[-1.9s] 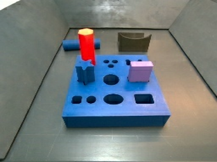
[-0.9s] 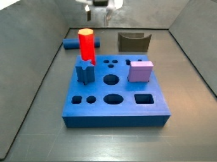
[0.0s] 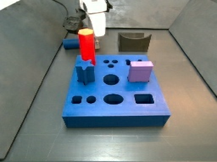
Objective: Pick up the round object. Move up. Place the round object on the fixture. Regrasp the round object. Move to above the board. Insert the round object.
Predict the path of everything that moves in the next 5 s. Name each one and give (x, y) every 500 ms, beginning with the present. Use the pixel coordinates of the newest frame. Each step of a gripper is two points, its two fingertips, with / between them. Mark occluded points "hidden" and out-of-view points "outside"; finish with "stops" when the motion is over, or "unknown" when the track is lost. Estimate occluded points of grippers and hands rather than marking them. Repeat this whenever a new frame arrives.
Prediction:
blue cylinder: (81, 43) (81, 43) (81, 43) (82, 43) (82, 40) (81, 28) (79, 16) (77, 3) (82, 8) (95, 20) (111, 23)
gripper: (97, 48)/(92, 40) (94, 49)/(90, 41) (92, 47)/(91, 43) (93, 47)/(91, 43) (93, 44)/(91, 40) (92, 34)/(90, 30) (92, 22)/(90, 19) (91, 7)/(89, 4) (97, 14)/(92, 11) (110, 23)/(102, 21) (123, 28)/(112, 27)

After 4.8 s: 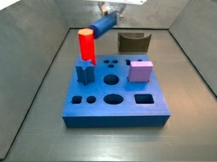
blue cylinder: (103, 25) (124, 20) (136, 3) (137, 0) (137, 10) (136, 23) (136, 32) stops
gripper: (118, 26)/(108, 25) (132, 21)/(121, 21) (140, 5)/(130, 5) (141, 3)/(131, 3) (139, 20)/(130, 20) (138, 36)/(129, 36) (145, 35)/(125, 34) (148, 20)/(127, 20) (153, 8)/(130, 6) outside outside

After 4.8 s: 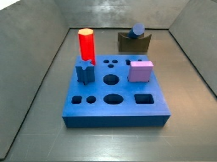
blue cylinder: (136, 32) (136, 32) (136, 32) (136, 32) (136, 32) (136, 32) (136, 32) (136, 32) (137, 30) (139, 19) (139, 7)
gripper: outside outside outside outside outside outside (153, 6)/(129, 6) (150, 24)/(128, 25) (142, 33)/(133, 34) (147, 17)/(137, 15) outside

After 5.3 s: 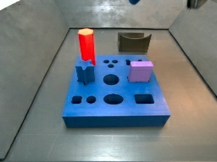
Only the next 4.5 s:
blue cylinder: (139, 0) (136, 0) (120, 0) (104, 0) (104, 0) (105, 2) (114, 19) (113, 39) (112, 51) (108, 57)
gripper: outside outside outside outside outside outside outside (124, 27)/(106, 26) (122, 41)/(105, 40) (118, 45)/(102, 44)

